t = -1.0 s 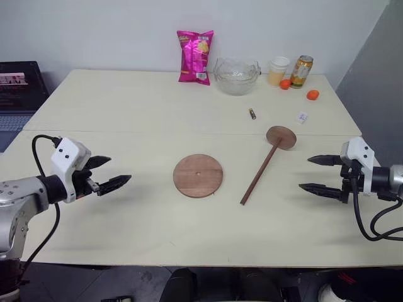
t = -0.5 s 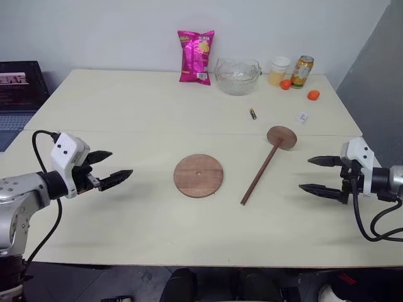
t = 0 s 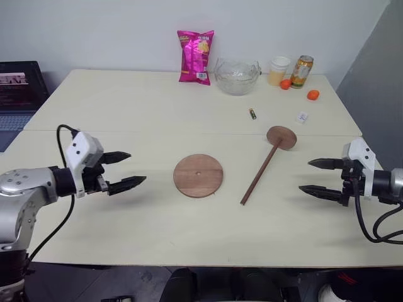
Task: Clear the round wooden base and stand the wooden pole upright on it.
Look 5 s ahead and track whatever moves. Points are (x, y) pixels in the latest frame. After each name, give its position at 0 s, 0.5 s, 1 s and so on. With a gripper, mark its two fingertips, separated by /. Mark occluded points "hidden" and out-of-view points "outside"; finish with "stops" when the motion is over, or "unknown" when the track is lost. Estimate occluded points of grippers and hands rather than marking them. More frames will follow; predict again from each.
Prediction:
wooden pole with round top: (269, 156) (269, 156) (268, 155) (266, 155) (267, 151) (270, 141) (247, 105) (194, 108) (176, 115) (173, 119) (176, 118)
left gripper: (131, 155)/(147, 177) (163, 153)/(172, 179) (175, 156)/(183, 183) (188, 158)/(193, 187) (192, 161)/(196, 189) (188, 161)/(192, 189) (157, 165)/(167, 190) (138, 171)/(151, 196) (138, 173)/(151, 198) (140, 174)/(153, 199) (141, 173)/(154, 199)
right gripper: (308, 163)/(298, 187) (295, 164)/(285, 181) (278, 160)/(273, 172) (261, 157)/(262, 162) (256, 154)/(258, 156) (260, 146)/(263, 149) (239, 122)/(237, 126) (192, 125)/(189, 131) (176, 132)/(173, 138) stops

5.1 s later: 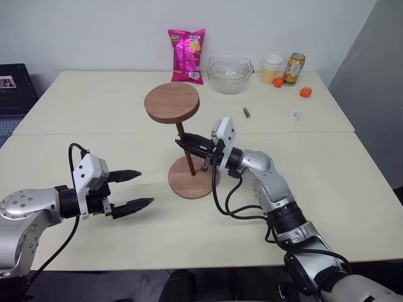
wooden pole with round top: (177, 118) (176, 121) (174, 122) (174, 125) (176, 124) (180, 124) (183, 125) (184, 122) (180, 119) stops
left gripper: (142, 173)/(154, 199) (143, 174)/(155, 200) (144, 174)/(156, 201) (144, 173)/(156, 199) (144, 172)/(156, 198) (144, 172)/(156, 197) (144, 171)/(156, 196) (144, 172)/(156, 197) (145, 171)/(157, 197) (141, 169)/(154, 195) (106, 181)/(123, 204)
right gripper: (178, 135)/(174, 140) (178, 138)/(175, 144) (176, 139)/(173, 145) (176, 141)/(174, 147) (178, 140)/(175, 146) (181, 140)/(177, 145) (185, 147)/(182, 154) (196, 162)/(190, 174) (201, 155)/(190, 178) (222, 147)/(211, 171) (274, 152)/(266, 180)

